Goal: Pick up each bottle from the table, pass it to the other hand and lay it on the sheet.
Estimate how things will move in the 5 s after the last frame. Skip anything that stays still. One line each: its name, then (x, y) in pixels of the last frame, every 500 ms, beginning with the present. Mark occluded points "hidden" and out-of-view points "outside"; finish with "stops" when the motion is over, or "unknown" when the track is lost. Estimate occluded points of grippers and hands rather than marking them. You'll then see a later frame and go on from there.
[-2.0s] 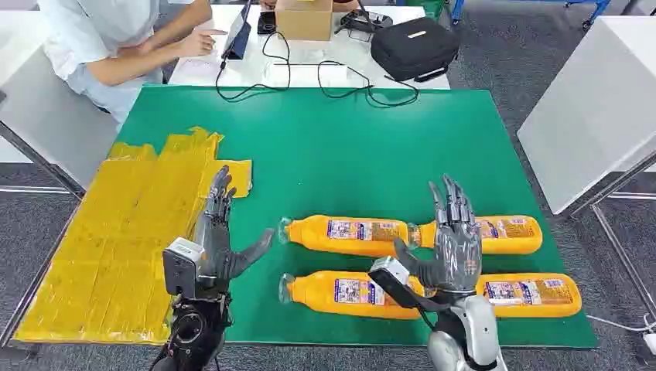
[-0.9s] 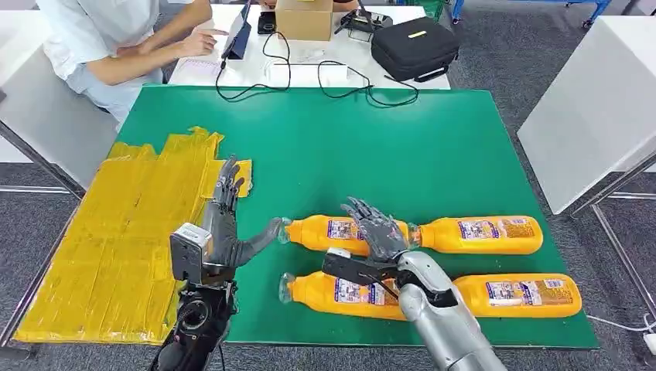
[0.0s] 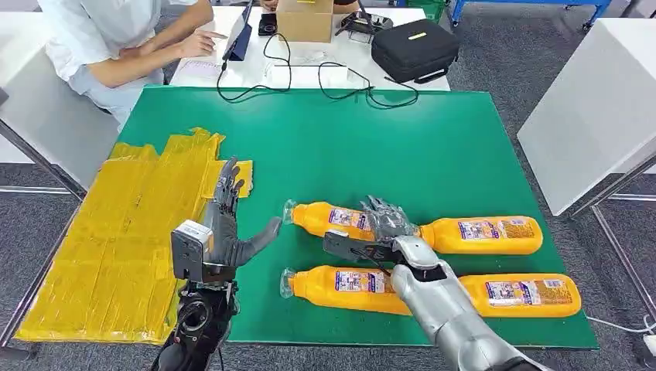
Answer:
orange bottle: (351, 223) (354, 219) (352, 203) (350, 187) (347, 171) (275, 203) (271, 208) (275, 209) (212, 180) (213, 180) (203, 186)
robot's left hand: (259, 194) (260, 197) (260, 198) (287, 195) (301, 190) (296, 197) (284, 211) (282, 208) (203, 178) (198, 180) (226, 180)
robot's right hand: (367, 230) (369, 227) (399, 204) (408, 210) (347, 213) (292, 236) (292, 240) (285, 219) (347, 192) (369, 193) (369, 194)

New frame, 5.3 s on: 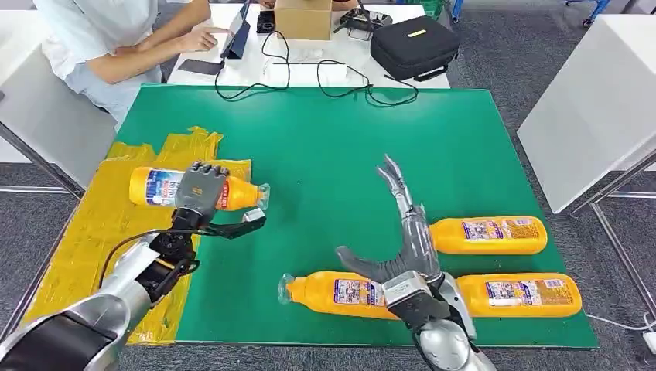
orange bottle: (197, 190) (199, 174) (203, 156) (214, 137) (215, 127) (217, 88) (218, 75) stops
orange bottle: (356, 294) (356, 294) (358, 296) (363, 303) (352, 305) (370, 234) (394, 195) (416, 174) (349, 179) (297, 189) (278, 201)
orange bottle: (482, 236) (482, 236) (482, 236) (482, 236) (469, 230) (473, 230) (476, 231) stops
robot's left hand: (207, 190) (197, 177) (213, 177) (211, 169) (195, 151) (207, 158) (269, 186) (302, 183) (312, 188) (310, 186) (288, 204)
robot's right hand: (368, 199) (325, 244) (353, 280) (399, 321) (396, 311) (407, 259) (439, 241) (423, 220) (370, 209) (323, 226) (303, 234)

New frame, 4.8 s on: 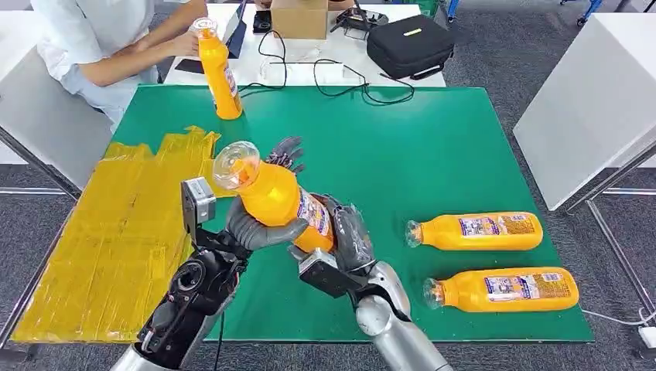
orange bottle: (280, 201) (275, 202) (279, 199) (242, 191) (211, 187) (203, 197) (192, 196) (196, 180) (210, 158) (217, 150) (216, 152)
robot's left hand: (310, 187) (283, 201) (283, 194) (218, 169) (221, 181) (211, 194) (200, 185) (195, 177) (213, 193) (222, 185) (229, 187)
robot's right hand: (312, 229) (307, 234) (312, 207) (408, 205) (470, 208) (484, 216) (481, 216) (474, 204) (461, 204) (474, 209) (491, 205)

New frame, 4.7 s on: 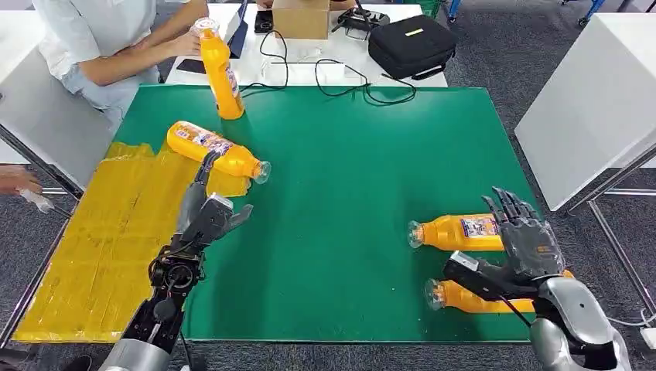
orange bottle: (479, 232) (479, 232) (479, 230) (481, 227) (482, 228) (487, 224) (466, 219) (459, 169) (461, 159) (404, 166) (353, 179)
robot's left hand: (225, 186) (231, 188) (235, 190) (236, 193) (237, 193) (242, 193) (245, 196) (273, 203) (297, 204) (318, 206) (321, 201)
robot's right hand: (483, 213) (489, 204) (472, 202) (478, 216) (487, 217) (519, 234) (494, 226) (475, 195) (455, 191) (408, 193) (330, 212)

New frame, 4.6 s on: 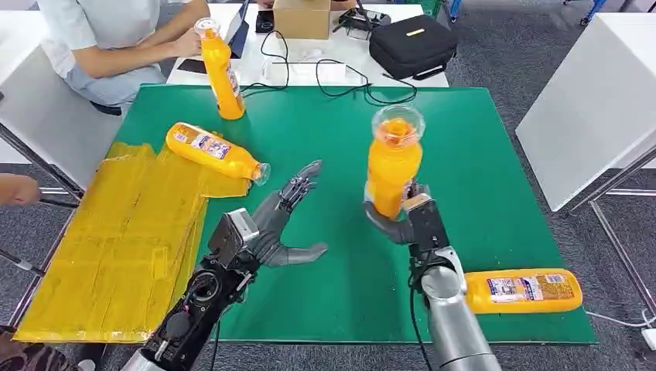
orange bottle: (215, 153) (215, 153) (215, 153) (215, 153) (215, 152) (211, 148) (207, 150) (202, 173) (197, 197) (209, 166) (213, 158)
orange bottle: (393, 167) (344, 182) (295, 196) (264, 205) (254, 203) (225, 195) (201, 189) (199, 193) (197, 197) (209, 166) (213, 158)
robot's left hand: (321, 205) (320, 200) (306, 196) (276, 215) (273, 212) (218, 185) (194, 190) (201, 201) (192, 190) (198, 198) (234, 184)
robot's right hand: (390, 196) (322, 217) (293, 233) (287, 236) (281, 219) (342, 197) (421, 178) (442, 174) (439, 182) (425, 205) (482, 254)

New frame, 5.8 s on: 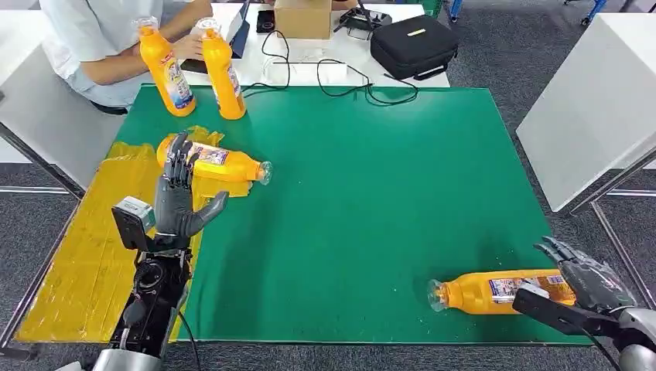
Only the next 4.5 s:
orange bottle: (212, 161) (212, 161) (210, 164) (207, 167) (152, 143) (135, 82) stops
orange bottle: (212, 161) (212, 161) (210, 164) (207, 167) (152, 143) (135, 82) stops
robot's left hand: (207, 169) (200, 176) (197, 177) (198, 179) (202, 191) (245, 185) (266, 170) (273, 178) (275, 180) (265, 201)
robot's right hand: (540, 260) (539, 267) (533, 281) (513, 285) (501, 249) (495, 237) (416, 200) (350, 194) (303, 209) (274, 233)

